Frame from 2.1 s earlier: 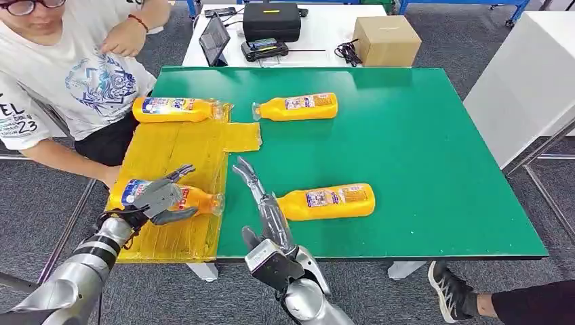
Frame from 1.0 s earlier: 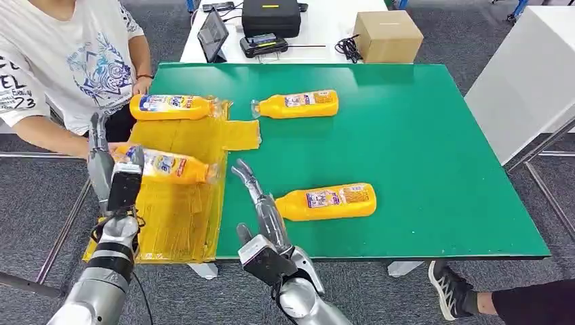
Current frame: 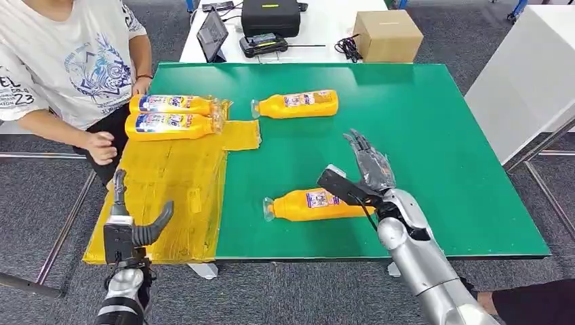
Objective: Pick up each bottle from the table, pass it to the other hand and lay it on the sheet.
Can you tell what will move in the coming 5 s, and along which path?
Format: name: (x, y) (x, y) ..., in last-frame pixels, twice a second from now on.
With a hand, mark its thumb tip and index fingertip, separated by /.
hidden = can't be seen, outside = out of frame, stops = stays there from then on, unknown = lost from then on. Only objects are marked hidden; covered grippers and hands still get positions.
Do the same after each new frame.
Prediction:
orange detergent bottle: (323, 203) (323, 203) (323, 203) (323, 203) (323, 203) (323, 203) (323, 203) (323, 204) (322, 208) (321, 213) (311, 200)
left robot hand: (171, 203)/(122, 171) (183, 204)/(139, 168) (196, 200)/(154, 162) (203, 199)/(163, 160) (210, 198)/(172, 157) (216, 199)/(179, 158) (217, 199)/(181, 158) (220, 198)/(183, 157) (221, 199)/(185, 158) (221, 201)/(186, 159) (221, 204)/(186, 162)
right robot hand: (334, 180)/(345, 135) (327, 189)/(329, 145) (334, 187)/(320, 140) (349, 180)/(328, 133) (347, 196)/(323, 149) (337, 216)/(313, 173) (342, 223)/(318, 182) (347, 228)/(324, 185) (347, 233)/(325, 189) (347, 236)/(324, 192) (332, 219)/(321, 183)
human hand on the left: (113, 137)/(116, 151) (120, 160)/(116, 179) stops

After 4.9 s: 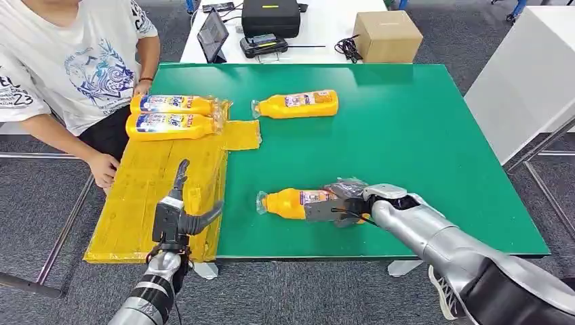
orange detergent bottle: (315, 205) (300, 177) (314, 154) (308, 185) (283, 197) (258, 209) (238, 219) (228, 225) (226, 225) (213, 205) (188, 177)
left robot hand: (221, 203)/(187, 161) (218, 208)/(182, 166) (217, 211)/(182, 172) (243, 218)/(220, 170) (251, 223)/(229, 172) (259, 228)/(239, 173) (256, 232)/(244, 180) (242, 234)/(240, 192) (241, 231)/(233, 197) (234, 210)/(219, 177) (199, 198)/(201, 153)
right robot hand: (338, 224)/(323, 187) (315, 199)/(319, 166) (313, 191)/(339, 152) (300, 223)/(331, 186) (280, 234)/(304, 194) (261, 245)/(278, 202) (245, 254)/(258, 209) (236, 259)/(248, 212) (233, 259)/(243, 210) (228, 249)/(248, 196) (274, 222)/(286, 160)

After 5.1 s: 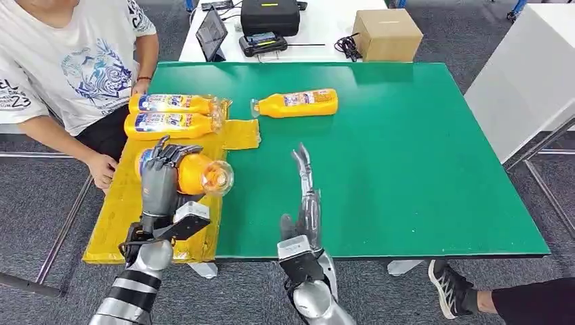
orange detergent bottle: (183, 171) (164, 185) (156, 189) (156, 192) (158, 194) (161, 195) (160, 194) (160, 191) (163, 176) (167, 162) (170, 150)
orange detergent bottle: (297, 105) (297, 105) (297, 105) (297, 105) (305, 144) (317, 208) stops
left robot hand: (190, 196)/(197, 148) (180, 203)/(190, 167) (172, 205)/(184, 174) (175, 208)/(185, 175) (183, 208)/(188, 173) (190, 206)/(189, 169) (181, 188)/(170, 151) (132, 165)/(90, 125) (136, 173)/(98, 133) (140, 181)/(105, 141) (146, 186)/(114, 147)
right robot hand: (286, 216)/(295, 152) (270, 220)/(317, 146) (246, 219)/(302, 144) (238, 222)/(291, 149) (237, 224)/(286, 152) (235, 224)/(284, 153) (229, 225)/(268, 159) (233, 233)/(256, 170) (270, 231)/(284, 173) (308, 229)/(311, 175) (340, 227)/(335, 177)
human hand on the left: (118, 164)/(114, 180) (118, 164)/(114, 180) (118, 165)/(110, 180) (119, 166)/(110, 182) (121, 167)/(110, 185) (123, 168)/(111, 189) (118, 171)/(108, 193) (113, 169)/(102, 186) (113, 168)/(103, 188) stops
human hand on the right: (133, 87)/(139, 95) (133, 87)/(139, 95) (123, 62)/(126, 71) (192, 78)/(204, 81) (246, 146)/(265, 147) (255, 216)/(270, 223) (209, 192)/(218, 198) (186, 192)/(199, 205) (158, 145)/(164, 157) (129, 98)/(129, 110) (114, 57)/(112, 67)

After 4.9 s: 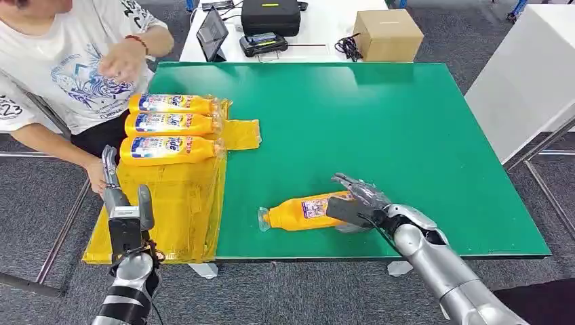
orange detergent bottle: (319, 211) (319, 211) (319, 211) (319, 211) (319, 211) (319, 211) (316, 210) (310, 207) (304, 196) (313, 165) (357, 160)
left robot hand: (144, 187)/(111, 147) (156, 182)/(126, 144) (168, 178)/(143, 140) (177, 175)/(156, 137) (181, 174)/(160, 137) (183, 175)/(162, 138) (185, 176)/(166, 139) (187, 177)/(168, 140) (184, 179)/(167, 143) (170, 185)/(155, 150) (179, 189)/(166, 152)
right robot hand: (338, 228)/(333, 178) (350, 224)/(341, 174) (344, 213)/(327, 165) (336, 211)/(314, 164) (332, 220)/(309, 175) (334, 227)/(312, 182) (337, 233)/(317, 190) (330, 226)/(317, 189) (320, 216)/(318, 183) (315, 199)/(338, 162) (338, 194)/(380, 163)
human hand on the left: (111, 168)/(104, 192) (123, 154)/(117, 178) stops
human hand on the right: (107, 60)/(102, 72) (144, 42)/(152, 46) (181, 35)/(187, 26) (204, 29)/(208, 14) (206, 25)/(209, 13) stops

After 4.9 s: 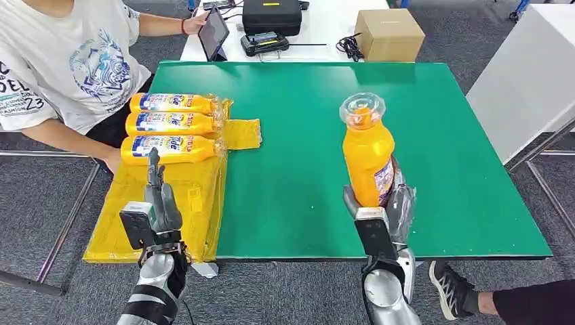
orange detergent bottle: (369, 155) (309, 181) (266, 196) (253, 199) (242, 204) (232, 209) (224, 211) (221, 210) (208, 197) (187, 177) (180, 175)
left robot hand: (167, 184)/(155, 149) (228, 206)/(210, 165) (266, 220)/(240, 175) (265, 219)/(235, 178) (258, 216)/(235, 181) (250, 213)/(235, 184) (245, 211)/(233, 185) (244, 210)/(230, 183) (233, 196)/(214, 169) (211, 183)/(196, 152) (196, 199)/(208, 157)
right robot hand: (348, 189)/(392, 158) (302, 216)/(333, 182) (269, 235)/(291, 195) (258, 239)/(276, 195) (249, 243)/(266, 196) (239, 247)/(255, 198) (232, 249)/(247, 199) (229, 249)/(245, 197) (233, 238)/(255, 184) (261, 216)/(286, 156) (315, 205)/(323, 136)
human hand on the right: (206, 23)/(208, 13) (206, 24)/(208, 13) (207, 25)/(208, 13) (206, 26)/(208, 14) (204, 27)/(207, 14) (202, 28)/(206, 14) (193, 20)/(198, 13) (178, 25)/(185, 25) (179, 50)/(186, 46) (185, 51)/(192, 47) (185, 51)/(192, 47)

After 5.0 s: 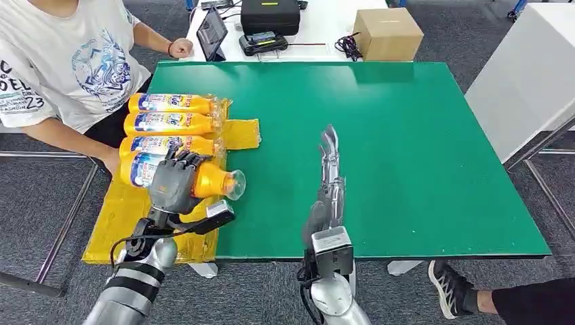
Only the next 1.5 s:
orange detergent bottle: (180, 175) (171, 189) (170, 193) (169, 195)
left robot hand: (196, 199)/(208, 157) (190, 210)/(201, 175) (188, 214)/(199, 180) (184, 214)/(197, 180)

